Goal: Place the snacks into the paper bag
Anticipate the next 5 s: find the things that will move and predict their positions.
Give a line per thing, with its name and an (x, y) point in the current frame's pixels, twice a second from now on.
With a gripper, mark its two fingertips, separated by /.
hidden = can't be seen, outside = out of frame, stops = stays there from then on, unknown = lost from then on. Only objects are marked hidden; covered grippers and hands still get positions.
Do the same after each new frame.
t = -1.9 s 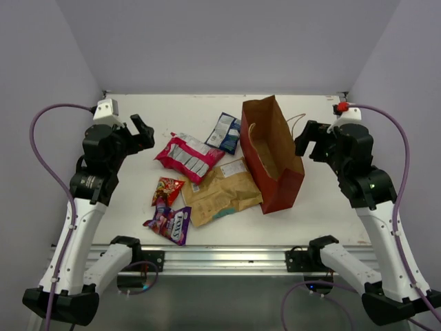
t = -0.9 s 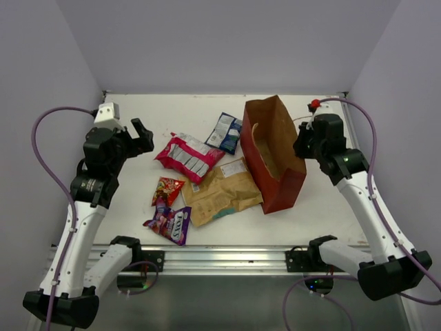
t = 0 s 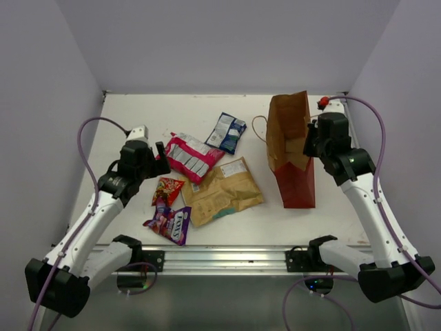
red paper bag: (291, 148) (290, 148) (287, 150) (287, 150) (289, 150) (292, 151) (289, 155) (288, 157) stops
large pink snack bag: (189, 157) (189, 157) (189, 157) (194, 155) (202, 151) (215, 102) (283, 104) (288, 102) (287, 102) (282, 121) (279, 149)
robot's left gripper: (145, 166)/(168, 162) (149, 176)/(170, 168) (148, 167)/(167, 158) (162, 156)/(172, 152) (178, 146)/(178, 146) (208, 79)/(208, 79) (291, 82)/(291, 82) (294, 88)/(294, 88) (291, 59)/(291, 59) (295, 85)/(295, 85) (281, 135)/(282, 136)

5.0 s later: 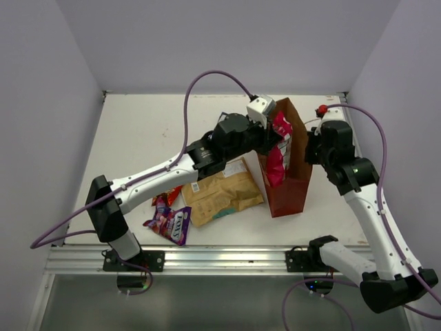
large pink snack bag: (278, 149) (284, 154) (284, 156) (284, 156) (284, 157) (284, 157) (282, 156) (282, 156) (281, 157) (280, 159) (287, 158)
blue and white snack bag: (226, 133) (226, 133) (226, 133) (226, 133) (226, 133) (227, 132) (224, 130) (223, 87) (258, 102) (283, 122) (273, 149)
robot's left gripper: (281, 136)/(281, 136) (269, 104)/(293, 118) (196, 144)/(219, 148) (201, 136)/(221, 138) (208, 135)/(227, 138) (207, 140)/(225, 143) (218, 140)/(218, 140) (217, 108)/(218, 108) (245, 99)/(245, 99) (271, 141)/(272, 141) (263, 135)/(285, 151)

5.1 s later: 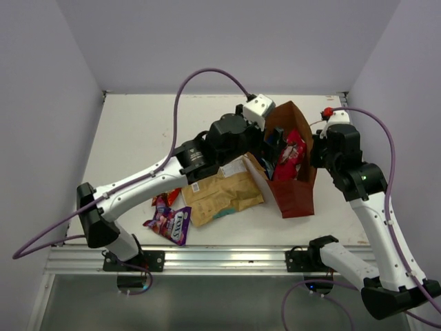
small red snack packet: (167, 191) (167, 191) hidden hidden hidden hidden hidden (194, 128) (269, 134) hidden (275, 156)
robot's left gripper: (261, 127)/(285, 142) (187, 153)/(215, 153) (161, 197)/(186, 195) (160, 194)/(183, 191) (169, 190)/(170, 190) (167, 180)/(170, 179) (164, 163)/(164, 163) (193, 135)/(193, 135) (265, 147)/(265, 147) (269, 147)/(292, 163) (191, 169)/(218, 167)

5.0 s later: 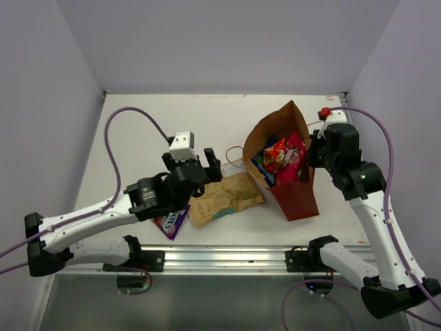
red paper bag: (283, 161) (281, 161) (279, 161) (279, 161) (280, 161) (280, 161) (280, 163) (278, 164) (274, 169) (275, 168) (278, 170)
blue and white snack bag: (266, 161) (265, 161) (262, 162) (263, 162) (263, 162) (263, 162) hidden (260, 161) (256, 166) (260, 163) (262, 164)
small red snack packet: (275, 156) (274, 156) (271, 157) (271, 157) (273, 157) (273, 159) hidden (268, 162) (262, 168) (262, 170) (265, 171)
purple candy bag: (167, 214) (167, 214) (163, 220) (198, 196) (253, 127) (284, 129) (275, 164) (272, 164) (260, 171) (257, 183) (262, 188)
robot's left gripper: (192, 163)/(220, 161) (169, 210)/(194, 205) (172, 216)/(173, 216) (200, 183)/(200, 183) (248, 118)/(248, 118) (281, 136)/(281, 136) (277, 148)/(302, 160) (193, 136)/(222, 132) (175, 199)/(199, 192) (179, 181)/(199, 176) (171, 189)/(189, 180)

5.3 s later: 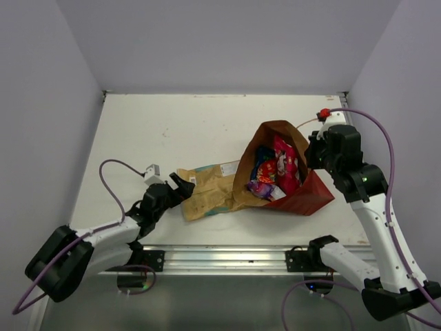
red paper bag: (280, 171) (283, 171) (286, 171) (288, 171) (288, 171) (287, 171) (289, 171) (290, 170) (290, 170) stops
large pink snack bag: (287, 164) (289, 165) (289, 165) (289, 164) (289, 164) (289, 164) (290, 163) (292, 163) (292, 163) (294, 164) (297, 164)
purple candy bag: (265, 190) (269, 192) (271, 192) (273, 192) (274, 192) (274, 192) (274, 190) hidden (275, 188) (276, 190) (275, 185)
large tan snack pouch: (216, 190) (220, 189) (208, 157) (210, 152) (203, 160) (209, 152) (243, 149) (264, 163) (268, 161) (274, 158) (278, 153)
robot's left gripper: (176, 193)/(193, 184) (191, 190)/(200, 185) (205, 153)/(205, 153) (200, 133)/(200, 133) (185, 154)/(185, 154) (205, 136)/(205, 136) (252, 130)/(252, 130) (273, 146)/(273, 146) (275, 142)/(275, 142) (287, 142)/(287, 142) (288, 127)/(288, 127)

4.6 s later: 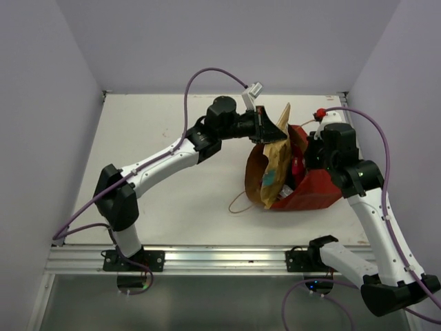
large tan snack pouch: (276, 158) (279, 152) (283, 162) (280, 165) (270, 166) (267, 166) stops
robot's left gripper: (286, 136)/(286, 136) (286, 133)/(286, 133) (280, 146)/(294, 156) (266, 147)/(285, 158) (252, 137)/(273, 149) (187, 144)/(209, 147) (212, 177)/(225, 179) (235, 183)/(243, 181) (259, 171)/(267, 173) (250, 167)/(259, 171) (242, 170)/(252, 173)

